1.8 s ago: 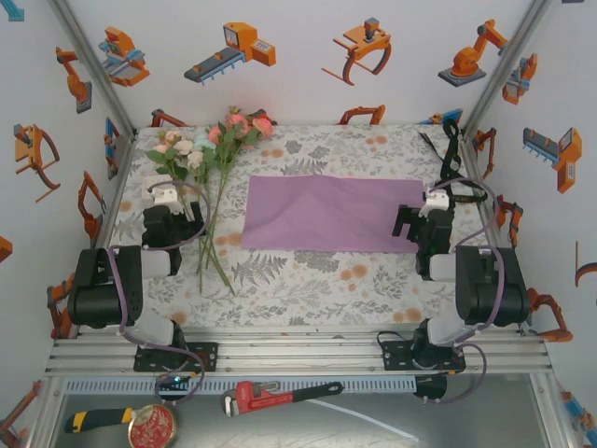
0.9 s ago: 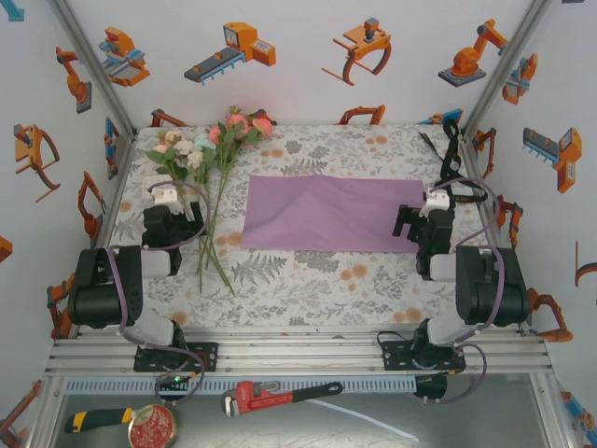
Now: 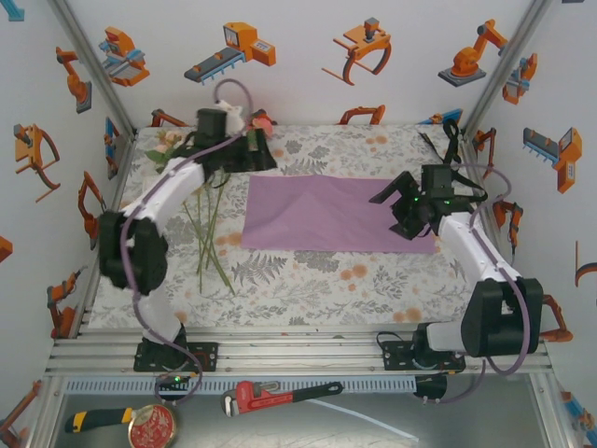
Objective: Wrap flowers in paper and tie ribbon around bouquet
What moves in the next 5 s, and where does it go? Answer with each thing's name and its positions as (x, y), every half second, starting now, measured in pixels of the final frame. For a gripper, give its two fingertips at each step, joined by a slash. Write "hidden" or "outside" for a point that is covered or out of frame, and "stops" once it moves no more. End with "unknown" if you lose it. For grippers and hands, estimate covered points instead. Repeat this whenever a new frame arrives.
purple and pink wrapping paper: (337, 214) (337, 214) (337, 214) (338, 217) (339, 221) (338, 224) (334, 222) (319, 209) (303, 197) (298, 196) (298, 198)
robot's left gripper: (248, 151)/(272, 149) (310, 147)/(328, 156) (324, 159)/(335, 167) (318, 164)/(331, 172) (319, 171)/(326, 175) (318, 178)/(324, 181) (314, 174)/(317, 174) (298, 142)/(298, 142) (323, 188)/(323, 188) stops
robot's right gripper: (385, 192)/(401, 217) (377, 211)/(393, 237) (380, 217)/(399, 242) (381, 219)/(400, 244) (379, 224)/(394, 250) (374, 231)/(386, 250) (372, 225)/(384, 243) (366, 195)/(379, 213) (367, 189)/(380, 211) (350, 191)/(358, 212) (341, 192)/(346, 205)

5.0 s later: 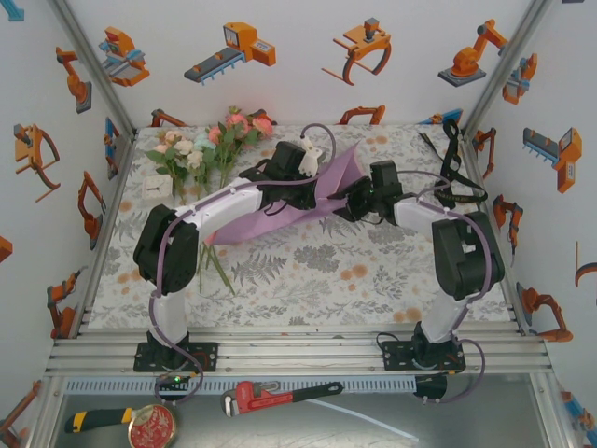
purple and pink wrapping paper: (298, 198) (296, 197) (294, 196) (287, 195) (282, 196) (281, 197) (284, 196) (293, 194) (334, 202) (357, 207) (353, 207)
robot's left gripper: (319, 190)/(319, 190) (316, 189)/(320, 190) (300, 144)/(309, 142) (306, 167)/(326, 174) (238, 166)/(260, 166) (175, 192)/(189, 181) (188, 191)/(195, 186) (202, 177)/(202, 177) (272, 205)/(272, 205) (297, 222)/(297, 222) (297, 179)/(305, 179)
robot's right gripper: (341, 192)/(345, 204) (341, 195)/(341, 195) (347, 181)/(347, 181) (349, 184)/(349, 184) (354, 188)/(360, 193) (355, 193)/(365, 202) (354, 193)/(364, 203) (350, 196)/(363, 207) (353, 206)/(367, 219) (334, 215)/(356, 230) (338, 226)/(351, 232)

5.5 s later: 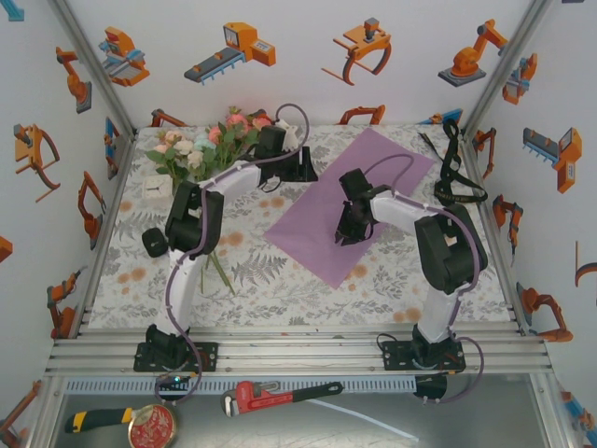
purple and pink wrapping paper: (350, 206) (350, 206) (350, 206) (351, 204) (350, 201) (351, 201) (342, 196) (313, 195) (307, 200) (315, 204) (319, 207)
robot's left gripper: (303, 165)/(317, 165) (313, 169)/(320, 169) (318, 170)/(319, 170) (323, 176)/(326, 175) (320, 179)/(327, 178) (320, 179)/(325, 178) (319, 175)/(319, 175) (308, 122)/(308, 122) (356, 180)/(356, 180) (372, 190)/(383, 185) (337, 149)/(351, 147)
robot's right gripper: (342, 229)/(348, 232) (342, 229)/(348, 232) (342, 229)/(347, 232) (342, 229)/(347, 232) (341, 229)/(346, 232) (340, 229)/(346, 232) (352, 214)/(366, 221) (357, 215)/(367, 222) (384, 226)/(390, 233) (410, 229)/(421, 240) (419, 187)/(435, 205)

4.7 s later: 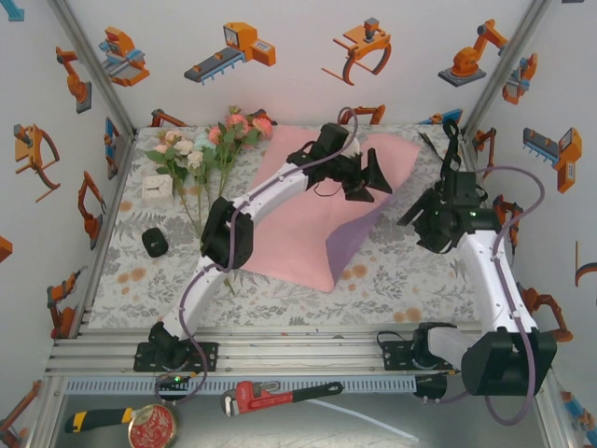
purple and pink wrapping paper: (317, 204) (321, 208) (325, 212) (328, 216) stops
white flower: (196, 203) (196, 203) (196, 203) (196, 203) (196, 203) (196, 203) (196, 203) (195, 195) (228, 178) (320, 170) (317, 174)
robot's left gripper: (374, 185)/(389, 177) (305, 173)/(312, 172) (275, 236)/(275, 236) (262, 232)/(262, 232) (256, 201)/(256, 201) (219, 177)/(228, 174) (185, 188)/(193, 184) (195, 194)/(195, 194) (212, 114)/(212, 114) (321, 152)/(321, 152) (311, 152)/(318, 149)
robot's right gripper: (413, 213)/(429, 229) (419, 187)/(435, 201) (414, 213)/(414, 213) (406, 232)/(406, 232) (387, 255)/(387, 255) (384, 206)/(392, 213) (379, 208)/(390, 215) (379, 207)/(390, 215) (378, 206)/(392, 215) (381, 201)/(396, 211) (383, 201)/(400, 211)

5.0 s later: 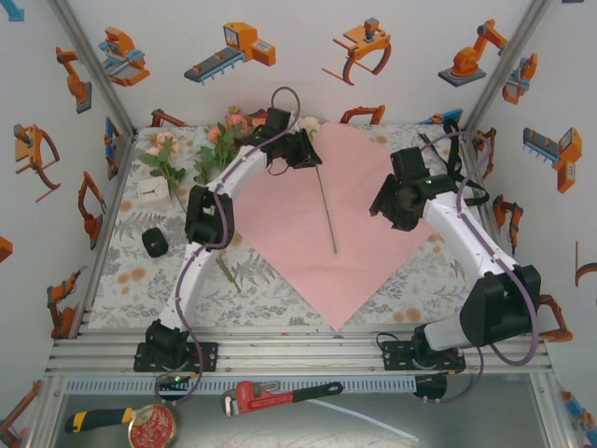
white flower: (317, 174) (326, 179) stops
peach flower: (181, 192) (181, 192) (181, 192) (184, 195) (189, 125) (285, 104) (326, 138) (326, 169) stops
robot's left gripper: (311, 152)/(318, 149) (255, 124)/(265, 120) (164, 189)/(175, 181) (178, 193)/(179, 193) (173, 131)/(173, 131) (281, 114)/(281, 114) (323, 148)/(323, 148) (310, 155)/(318, 154) (196, 131)/(205, 128) (202, 178)/(210, 175) (205, 181)/(205, 181)
robot's right gripper: (383, 201)/(400, 211) (378, 189)/(397, 201) (373, 191)/(395, 205) (374, 190)/(396, 204) (374, 190)/(396, 204) (374, 189)/(396, 204) (384, 196)/(407, 212) (383, 187)/(410, 208) (375, 186)/(402, 206) (370, 180)/(397, 199) (371, 181)/(398, 199)

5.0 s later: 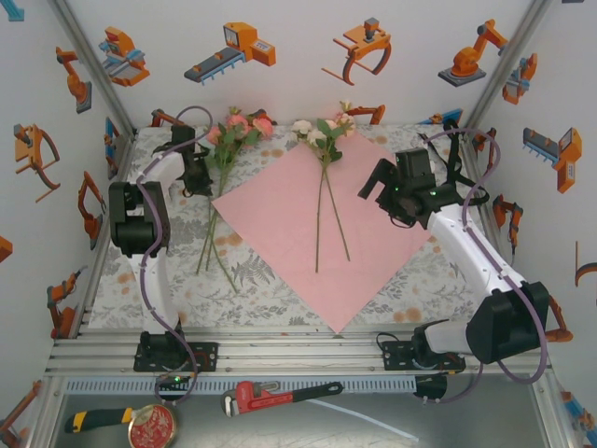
light blue flower: (210, 194) (196, 126) (247, 141) (299, 157) (306, 162) stops
coral pink flower: (233, 174) (233, 174) (233, 174) (233, 174) (233, 174) (233, 174) (233, 174) (233, 174) (238, 173) (243, 173) (246, 174)
robot's left gripper: (205, 181)/(205, 181) (189, 116)/(189, 116) (280, 119)/(280, 119) (304, 149)/(305, 148) (285, 146)/(292, 141) (184, 122)/(192, 118) (205, 167)/(213, 163) (210, 170)/(217, 166) (216, 169)/(225, 165) (222, 168)/(236, 165) (225, 167)/(225, 167)
robot's right gripper: (371, 181)/(398, 199) (371, 179)/(399, 198) (376, 181)/(404, 200) (384, 187)/(412, 207) (382, 188)/(410, 209) stops

